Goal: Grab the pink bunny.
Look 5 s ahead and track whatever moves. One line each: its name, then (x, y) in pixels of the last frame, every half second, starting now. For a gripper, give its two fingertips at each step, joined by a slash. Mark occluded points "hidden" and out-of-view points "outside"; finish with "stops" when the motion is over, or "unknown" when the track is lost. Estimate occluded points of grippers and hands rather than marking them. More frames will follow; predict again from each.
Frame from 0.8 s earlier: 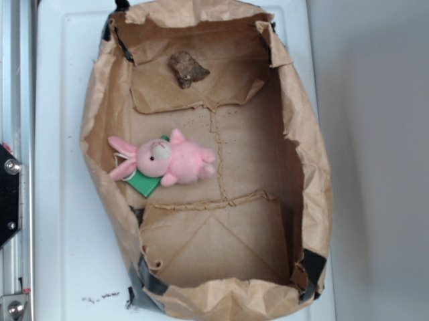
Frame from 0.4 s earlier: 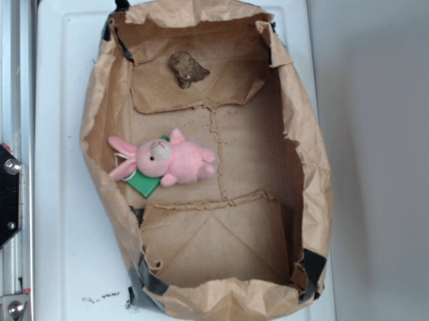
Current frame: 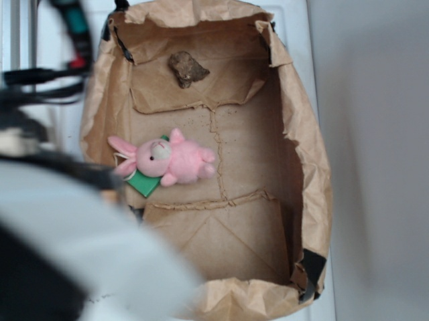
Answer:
green block: (151, 167) hidden hidden hidden (151, 167) (151, 167) (151, 167) (149, 165) (147, 162) hidden (142, 156)
robot's right gripper: (68, 154)/(73, 267) (189, 119)/(189, 218) (207, 105)/(197, 181) (223, 107)/(213, 179) (228, 113)/(218, 182) (244, 121)/(233, 183) (229, 117)/(212, 178) (234, 115)/(219, 176) (234, 130)/(226, 169) (228, 134)/(225, 153) (222, 117)/(221, 138)

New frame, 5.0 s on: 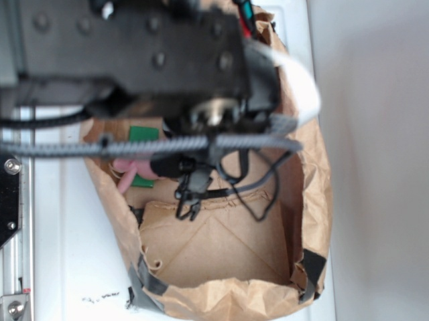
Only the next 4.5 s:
robot's right gripper: (222, 117)/(221, 138) (235, 101)/(233, 136) (234, 93)/(229, 159) (227, 97)/(224, 163) (210, 104)/(205, 165) (211, 107)/(206, 167) (203, 125)/(198, 177) (200, 124)/(195, 167) (207, 108)/(207, 158) (237, 121)/(243, 177)

